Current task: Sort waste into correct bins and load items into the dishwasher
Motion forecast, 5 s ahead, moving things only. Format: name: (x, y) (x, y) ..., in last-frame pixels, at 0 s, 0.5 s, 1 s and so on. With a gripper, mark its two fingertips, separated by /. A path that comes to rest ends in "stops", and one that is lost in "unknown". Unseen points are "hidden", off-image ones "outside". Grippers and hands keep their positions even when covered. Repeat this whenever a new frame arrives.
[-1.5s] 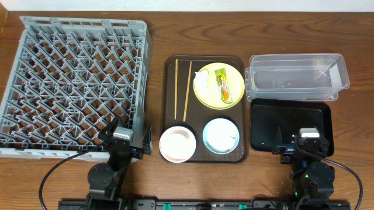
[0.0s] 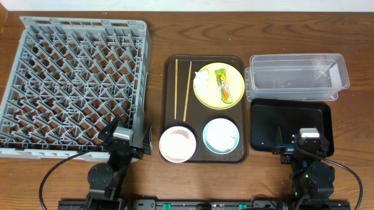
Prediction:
left gripper: (117, 117)/(150, 124) (118, 116)/(151, 124) (119, 116)/(152, 124) (117, 114)/(151, 121) (142, 104)/(146, 106) (157, 101)/(160, 103) (163, 108)/(164, 112) (162, 111)/(163, 115) stops
right gripper: (279, 127)/(318, 127) (277, 126)/(315, 124) (275, 125)/(313, 122) (267, 127)/(303, 119) (266, 117)/(273, 111) (237, 95)/(236, 90) (213, 91)/(212, 83) (218, 92)/(228, 88) (219, 89)/(225, 87) (223, 81)/(225, 77) (225, 74)/(224, 67)

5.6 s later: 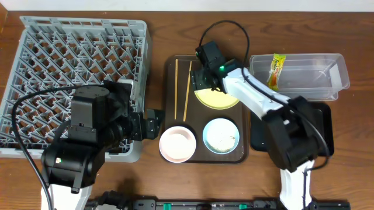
green and orange snack wrapper: (276, 71) (276, 71) (276, 71) (280, 87) (280, 87) (280, 87) (280, 87) (280, 87) hidden hidden (280, 87)
crumpled white napkin: hidden hidden (269, 61) (270, 81) hidden hidden hidden (271, 79) stops
light blue bowl: (221, 136) (221, 136) (221, 136) (221, 136) (221, 136) (222, 136) (224, 136) (226, 135) (237, 129) (249, 122) (268, 124)
rice leftovers: (222, 139) (222, 139) (222, 139) (222, 139) (222, 139) (223, 139) (225, 139) (228, 139) (239, 133) (253, 127) (273, 132)
right gripper: (197, 87)/(195, 75) (216, 79)/(216, 75) (269, 64)/(270, 59) (262, 79)/(265, 69) (246, 79)/(246, 71) (233, 92)/(234, 86) (222, 113)/(225, 109) (212, 135)/(216, 131) (223, 129)/(227, 128) (240, 117)/(243, 118) (262, 116)/(266, 119)

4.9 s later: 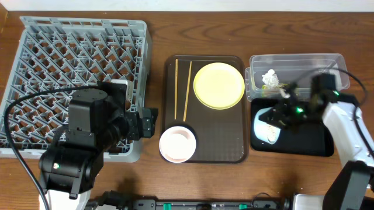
light blue bowl: (268, 125) (272, 117) (273, 112) (273, 110) (268, 113) (242, 119) (219, 131) (217, 123) (214, 126) stops
rice leftovers: (272, 131) (278, 134) (279, 134) (276, 133) (276, 133) (276, 131) stops
left gripper: (157, 109)/(157, 113) (157, 109)/(157, 113) (157, 109)/(157, 113) (157, 109)/(157, 113) (157, 109)/(157, 113) (157, 109)/(157, 113) (157, 109)/(158, 113) (162, 111)/(163, 115) (175, 107)/(175, 113) (180, 111)/(179, 119) (192, 132)/(189, 139)
right gripper: (261, 117)/(264, 120) (270, 113)/(272, 116) (273, 110)/(276, 113) (274, 109)/(276, 112) (266, 112)/(268, 115) (232, 121)/(236, 122) (211, 129)/(215, 127) (234, 98)/(234, 93) (244, 92)/(243, 86) (244, 95)/(243, 90) (244, 95)/(243, 90)

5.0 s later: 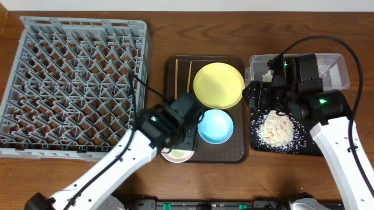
white cup: (177, 145) (177, 145) (177, 145) (179, 143) (188, 130) (201, 107) (204, 99) (202, 96) (200, 96) (196, 102) (195, 101)
left gripper: (192, 132)/(189, 139) (165, 120)/(163, 127) (140, 133)/(143, 141) (142, 129)/(145, 137) (154, 115)/(160, 125) (170, 99)/(184, 113) (181, 104)/(189, 128) (182, 104)/(188, 125) (184, 97)/(191, 114) stops
right gripper: (244, 95)/(243, 90) (214, 116)/(212, 109) (185, 139)/(187, 136) (187, 139)/(192, 143) (196, 127)/(199, 127) (214, 97)/(215, 95) (219, 86)/(219, 81) (216, 82)/(216, 77) (214, 81)/(213, 76) (208, 86)/(207, 81) (207, 86)/(206, 80)

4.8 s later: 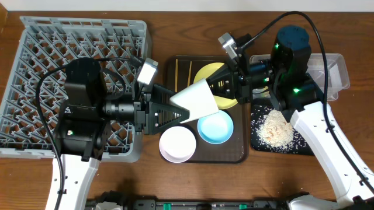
white cup: (195, 101) (195, 101) (173, 101) (151, 101) hidden (117, 142) stops
left gripper: (183, 95)/(190, 115) (183, 96)/(190, 114) (164, 96)/(172, 110) (140, 99)/(151, 110) (121, 120)/(130, 132) (118, 127)/(128, 139) (113, 106)/(123, 128) stops
right gripper: (207, 85)/(206, 80) (208, 87)/(206, 79) (224, 76)/(223, 71) (239, 69)/(240, 66) (243, 86)/(244, 82) (245, 94)/(245, 89) stops

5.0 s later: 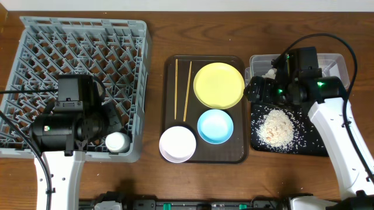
left gripper: (113, 106)/(123, 128) (113, 106)/(123, 128) (113, 106)/(123, 128) (120, 105)/(126, 128) (119, 102)/(124, 125) (115, 99)/(122, 122) (114, 97)/(121, 119) (120, 101)/(124, 125) (130, 103)/(133, 127) (141, 104)/(144, 128) (171, 85)/(170, 107)

